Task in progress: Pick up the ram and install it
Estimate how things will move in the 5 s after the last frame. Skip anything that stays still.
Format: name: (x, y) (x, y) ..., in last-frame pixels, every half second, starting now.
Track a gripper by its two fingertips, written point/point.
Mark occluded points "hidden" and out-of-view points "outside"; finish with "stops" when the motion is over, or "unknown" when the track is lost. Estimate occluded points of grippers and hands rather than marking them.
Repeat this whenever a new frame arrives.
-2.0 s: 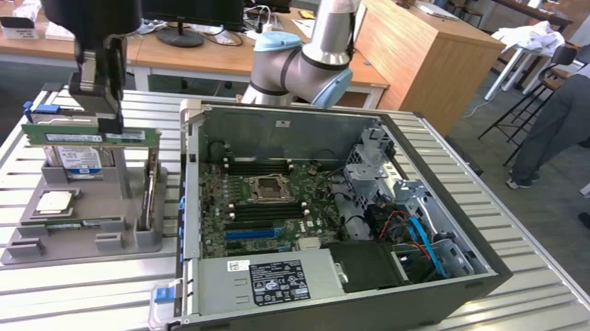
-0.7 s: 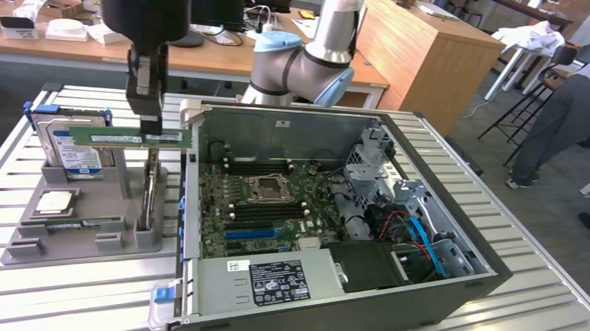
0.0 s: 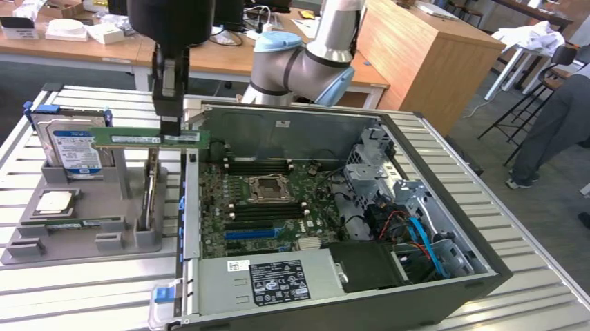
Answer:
green RAM stick: (150, 138) (162, 138) (173, 138) (185, 139) (196, 139) (208, 139) (220, 140) (234, 140) (247, 141) (257, 141) (268, 141)
gripper: (169, 131)/(169, 132) (180, 132)/(180, 133) (191, 132)/(191, 133) (202, 133)/(202, 134) (213, 133)/(213, 134) (224, 134)/(225, 134) (236, 134)/(236, 135) (248, 135)/(248, 135) (260, 135)/(261, 136) (273, 136)/(273, 136) (284, 136)/(285, 137)

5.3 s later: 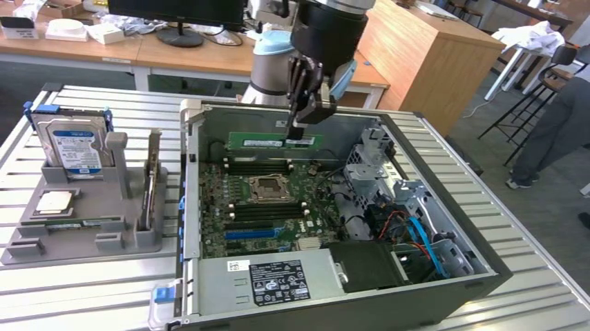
green RAM stick: (275, 142) (285, 142) (293, 141) (292, 139) (291, 137) (289, 132) (289, 129) (289, 128) (289, 128) (288, 132) (287, 136)
gripper: (291, 136)/(291, 137) (300, 137)/(301, 137) (309, 137)/(309, 138) (309, 137)/(309, 138) (308, 134)/(308, 134) (305, 129)/(306, 129) (304, 125)/(304, 125) (303, 123)/(303, 123) (303, 123)/(303, 123) (302, 126)/(302, 127) (301, 130)/(301, 131)

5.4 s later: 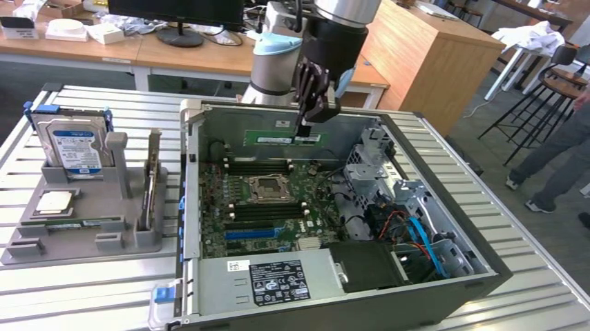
green RAM stick: (286, 139) (285, 141) (285, 144) (284, 146) (283, 149) (283, 151) (282, 153) stops
gripper: (300, 134)/(300, 134) (299, 137)/(299, 137) (298, 140)/(298, 141) (297, 142)/(297, 143) (297, 144)/(297, 145) (296, 146)/(296, 146) (295, 148)/(296, 149) stops

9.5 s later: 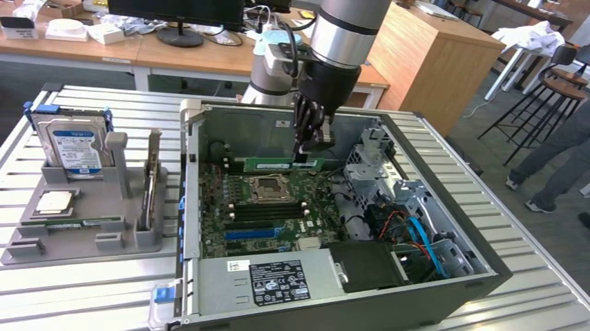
green RAM stick: (284, 165) (284, 166) (282, 170) (281, 174) (280, 177) (279, 180) (279, 183) (278, 185) (278, 187) stops
gripper: (297, 160)/(297, 160) (297, 161)/(297, 161) (296, 164)/(296, 165) (295, 168)/(295, 168) (294, 171)/(294, 172) (293, 174)/(293, 175) (292, 177)/(292, 178) (292, 179)/(292, 180) (291, 181)/(291, 182) stops

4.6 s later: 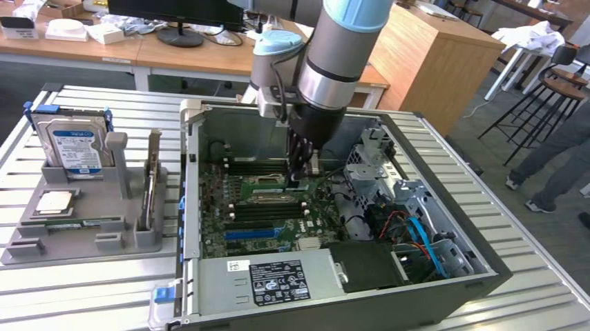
green RAM stick: (277, 189) (277, 191) (277, 193) (276, 194) (276, 196) (276, 197) (276, 198) (275, 199) stops
gripper: (290, 184)/(290, 185) (289, 186)/(290, 187) (289, 188)/(289, 189) (288, 190)/(289, 191) (288, 191)/(288, 192) (288, 191)/(288, 192) (288, 192)/(288, 192) (287, 193)/(287, 194) stops

